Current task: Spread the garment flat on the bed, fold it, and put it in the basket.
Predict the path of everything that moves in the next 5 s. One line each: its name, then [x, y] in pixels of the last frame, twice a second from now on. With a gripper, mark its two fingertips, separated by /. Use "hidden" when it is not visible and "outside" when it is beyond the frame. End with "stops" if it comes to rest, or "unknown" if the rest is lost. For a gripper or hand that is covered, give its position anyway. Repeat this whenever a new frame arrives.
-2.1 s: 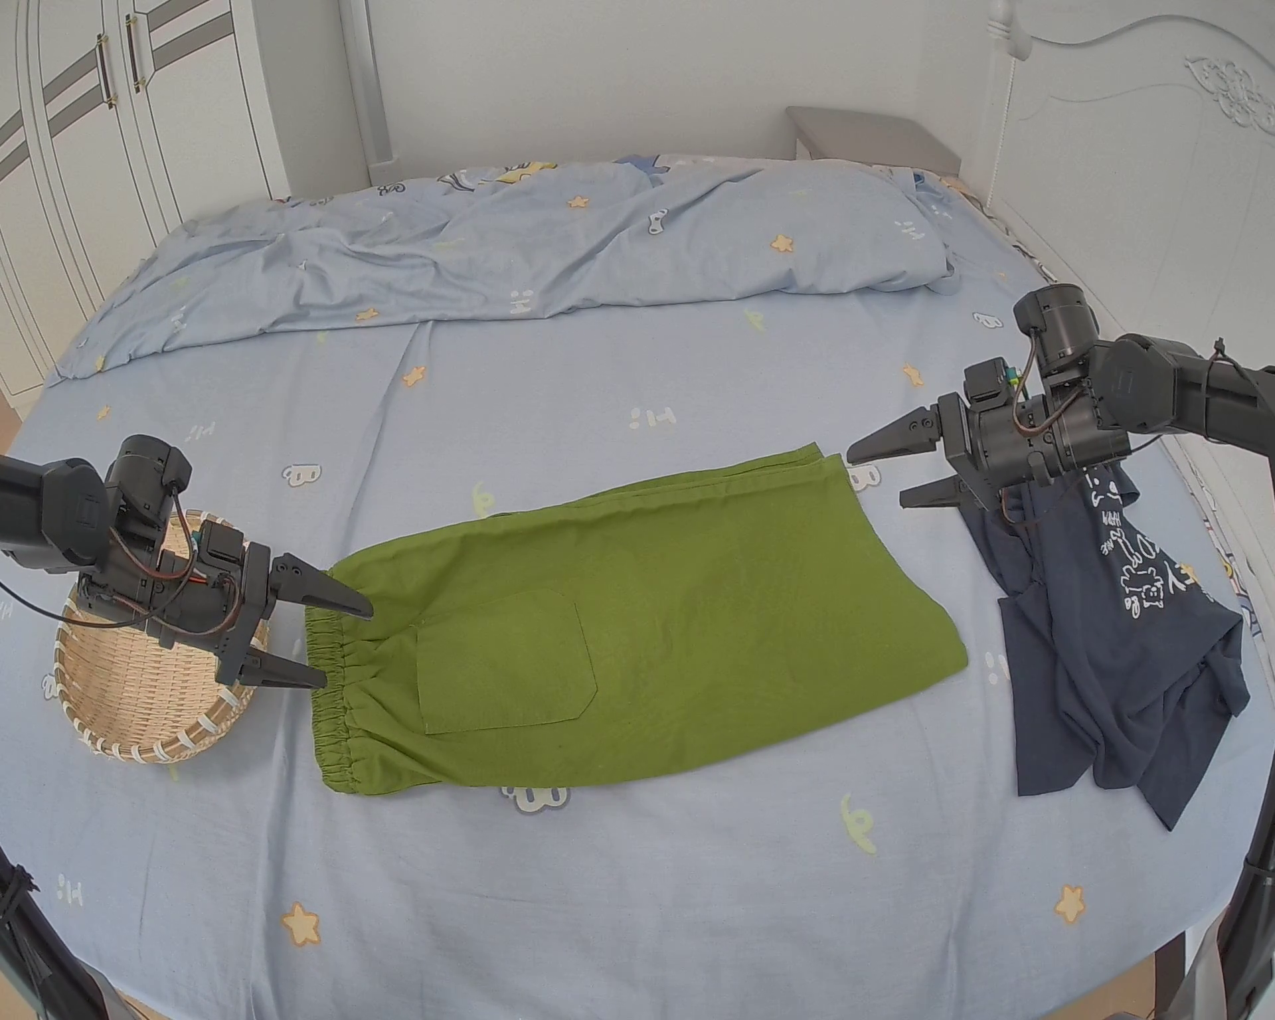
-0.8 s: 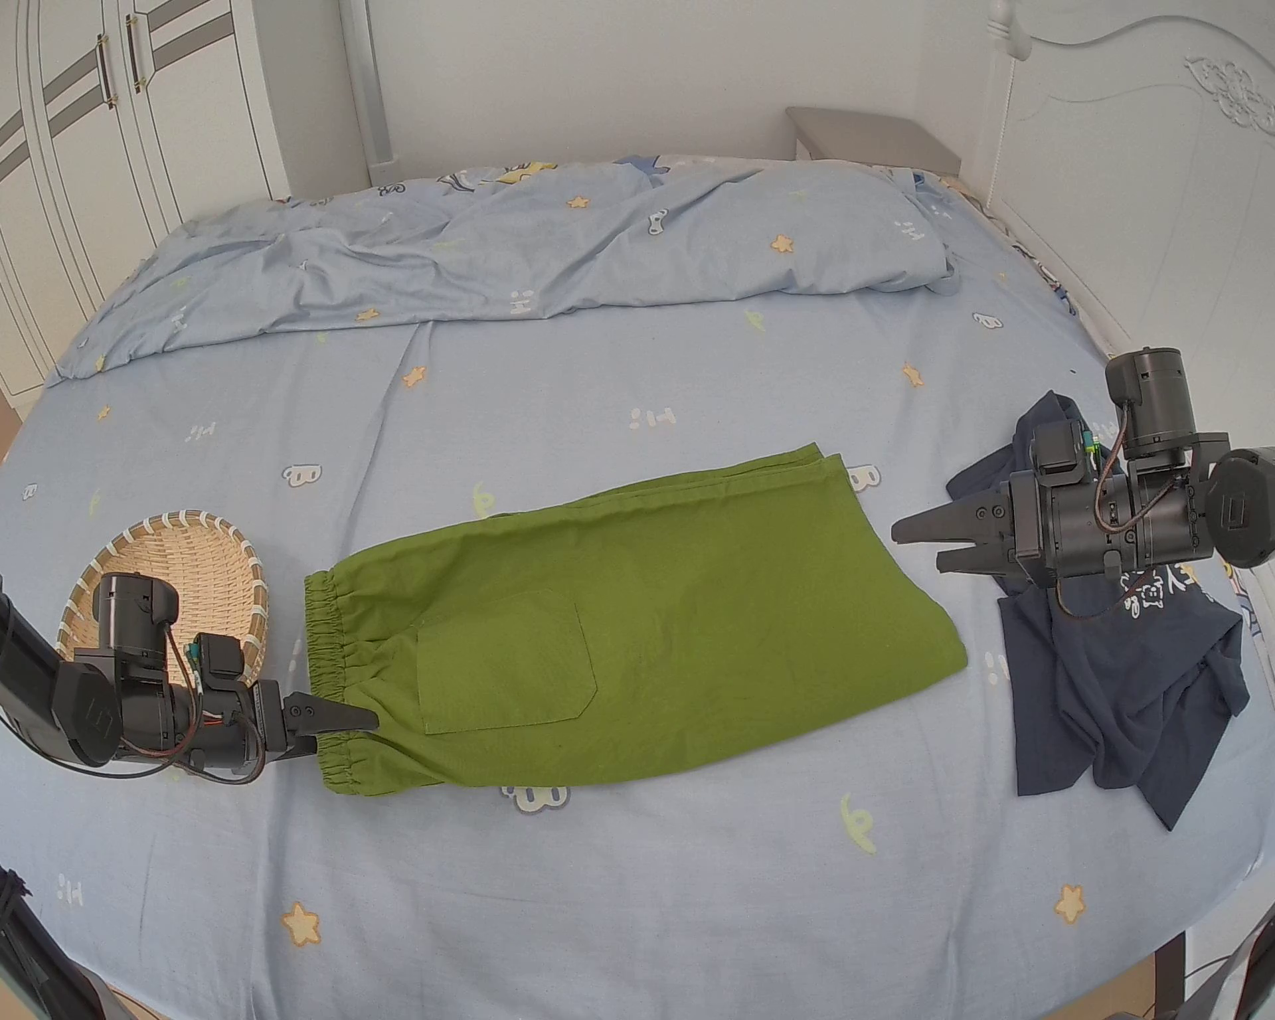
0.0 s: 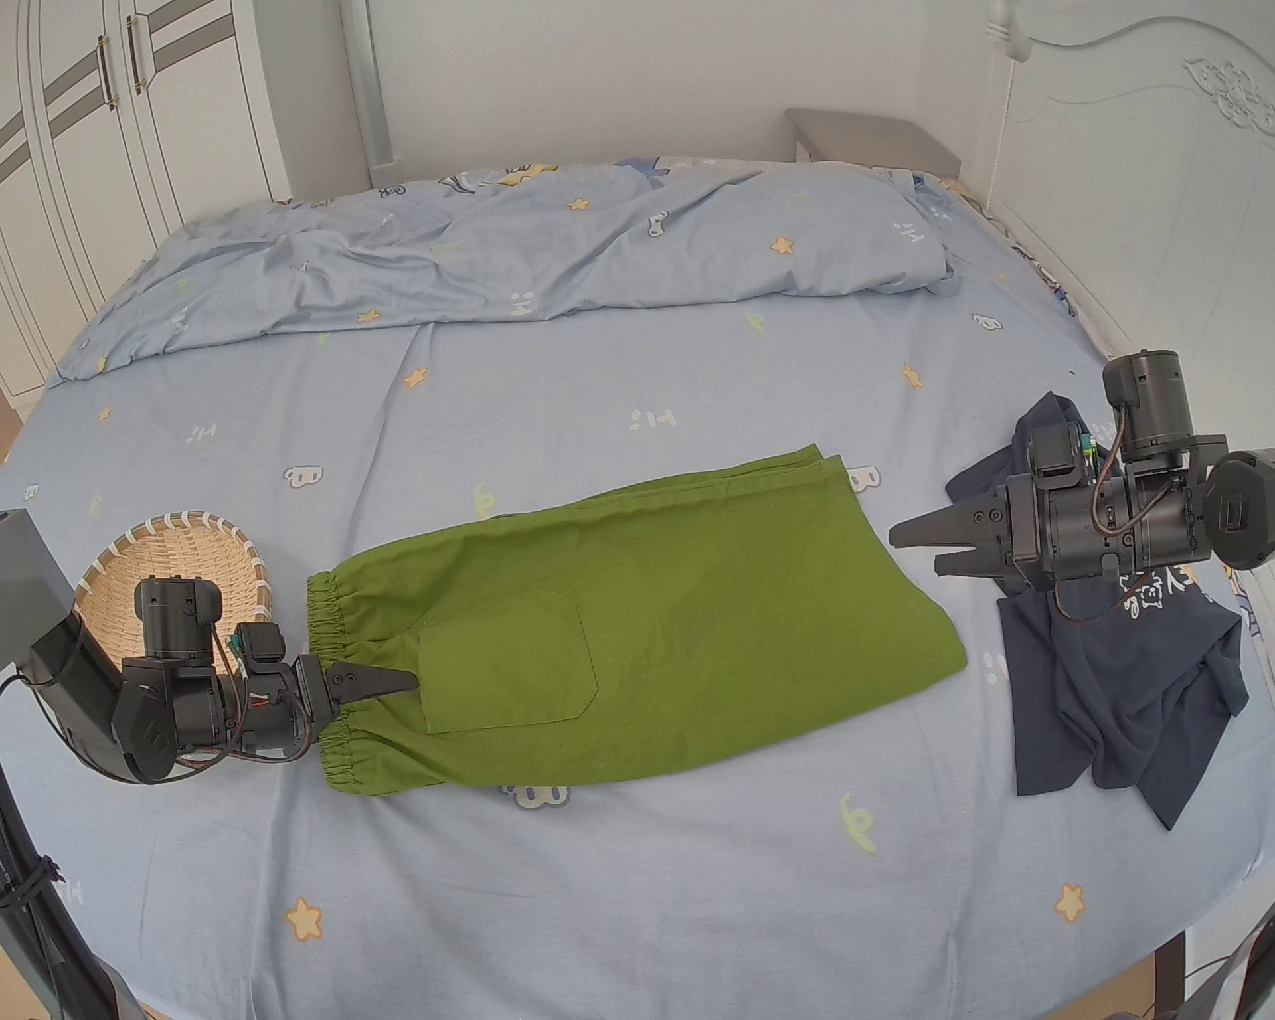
green shorts: [634, 631] [633, 630] [630, 624] [630, 624] [630, 624] [636, 666] [642, 709] [639, 781] [622, 854] [597, 863] [536, 849]
robot's left gripper: [368, 716]/[409, 682] [385, 697]/[390, 691] [372, 675]/[377, 667] [374, 673]/[378, 665] [375, 674]/[380, 667] [372, 675]/[377, 667] [364, 726]/[370, 717] [325, 812]/[332, 807] [316, 887]/[323, 884] [296, 885]/[303, 882] [218, 821]/[226, 819]
robot's right gripper: [888, 540]/[931, 567] [891, 538]/[934, 565] [899, 567]/[944, 593] [884, 605]/[929, 630] [852, 625]/[893, 651] [885, 629]/[888, 632] [906, 648]/[909, 651] [926, 839]/[928, 840] [914, 931]/[921, 926] [927, 870]/[964, 858] [973, 664]/[1010, 667]

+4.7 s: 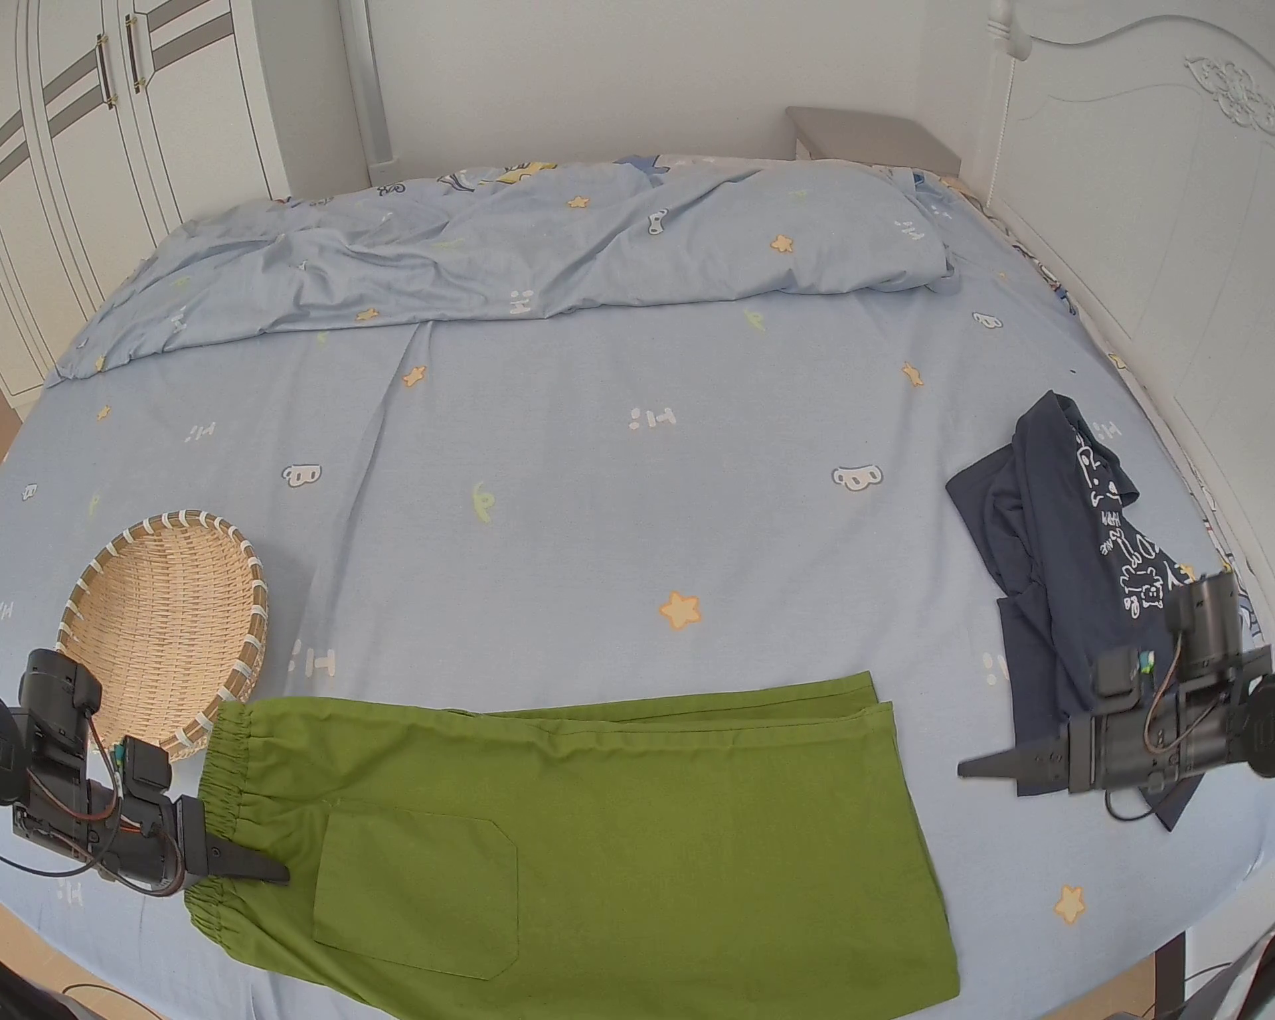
green shorts: [582, 863] [506, 841] [508, 833] [569, 833] [620, 840] [663, 853] [663, 857] [663, 858] [663, 859] [666, 860] [656, 849]
robot's left gripper: [272, 868]/[279, 865] [190, 800]/[198, 798] [222, 757]/[233, 757] [356, 768]/[373, 774] [597, 839]/[621, 846] [671, 879]/[694, 886] [700, 859]/[857, 889] [587, 771]/[716, 743] [435, 820]/[498, 812] [531, 864]/[594, 851] [582, 875]/[590, 872]
robot's right gripper: [955, 775]/[994, 772] [969, 657]/[1007, 655] [968, 659]/[1009, 654] [966, 664]/[1009, 657] [959, 669]/[1006, 662] stops

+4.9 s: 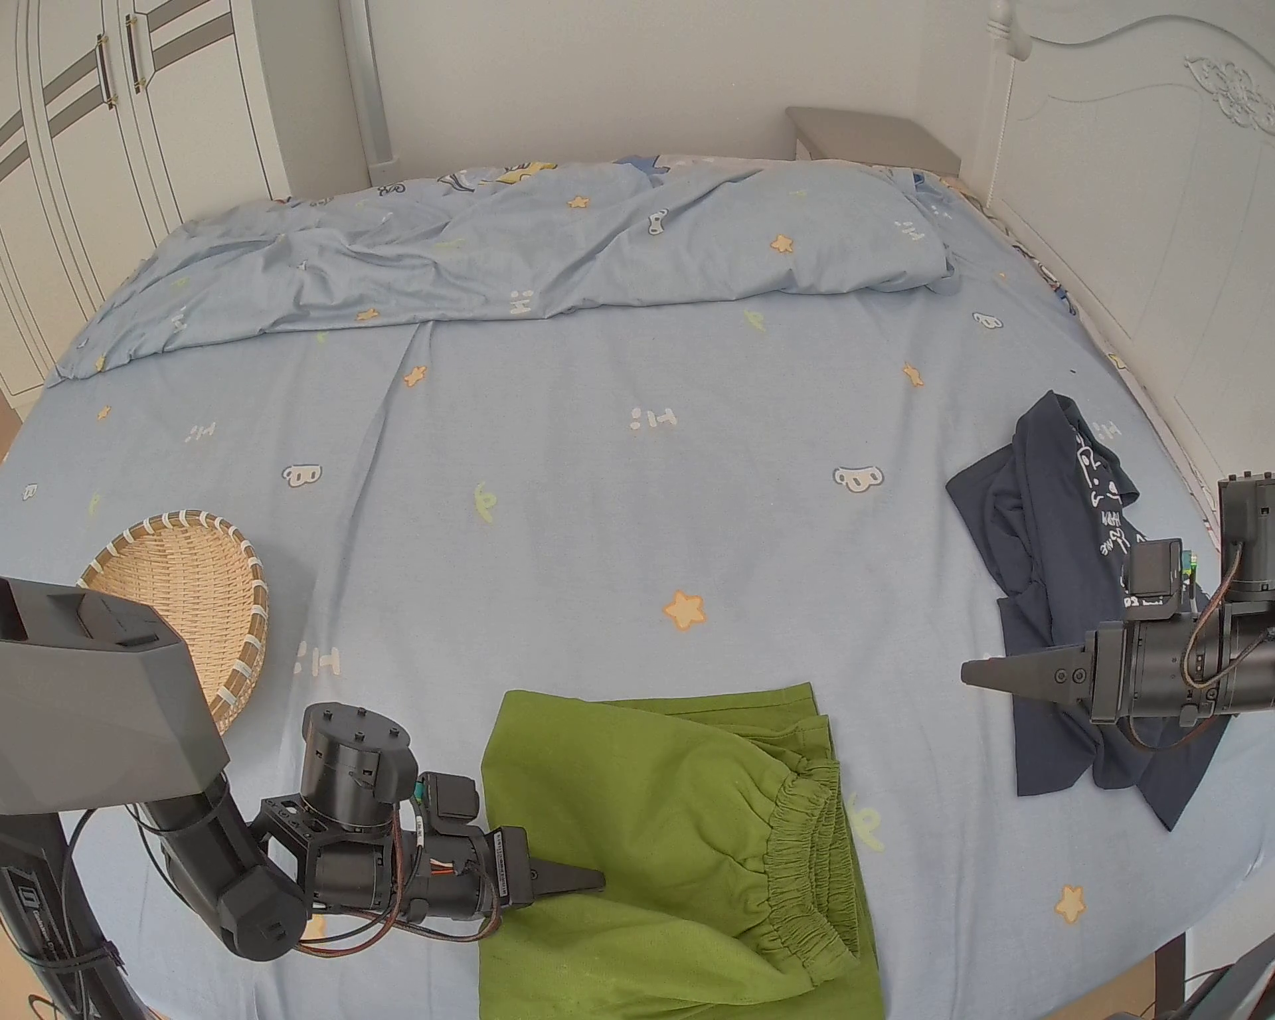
green shorts: [675, 865] [578, 786] [481, 708] [420, 661] [442, 687] [472, 631] [391, 509] [322, 534] [318, 594] [335, 626] [345, 626]
robot's left gripper: [587, 874]/[595, 871] [539, 817]/[549, 811] [419, 626]/[427, 617] [395, 591]/[403, 582] [421, 622]/[430, 614] [449, 600]/[459, 595] [362, 451]/[369, 445] [257, 414]/[263, 407] [228, 571]/[234, 566] [274, 632]/[282, 629] [249, 645]/[320, 625]
robot's right gripper: [959, 675]/[1005, 662] [957, 675]/[1003, 662] [943, 687]/[994, 675] [936, 691]/[989, 679] [939, 690]/[990, 677] [945, 683]/[996, 669] [942, 689]/[993, 674] [943, 688]/[994, 673] [952, 681]/[1000, 664] stops

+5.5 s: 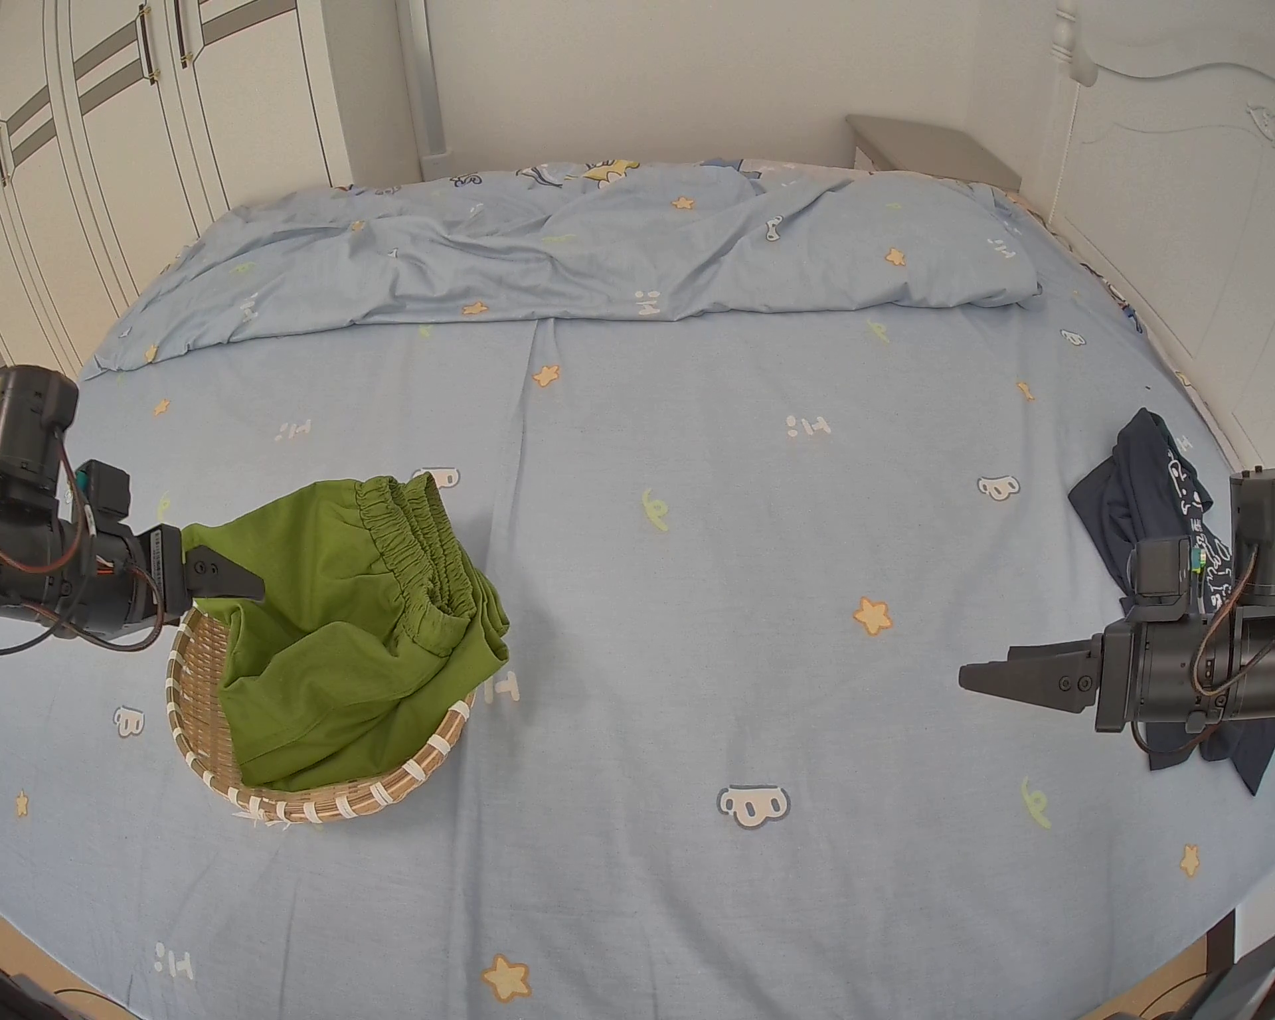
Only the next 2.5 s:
robot's left gripper: [177, 606]/[257, 580] [71, 646]/[159, 629] outside/[16, 827] [24, 915]/[79, 920] [44, 842]/[130, 892] [63, 856]/[155, 912]
robot's right gripper: [957, 679]/[1004, 659] [1031, 687]/[1083, 659] [1166, 847]/[1207, 788] [1192, 906]/[1236, 837] [1190, 865]/[1243, 816] [1195, 858]/[1265, 806]

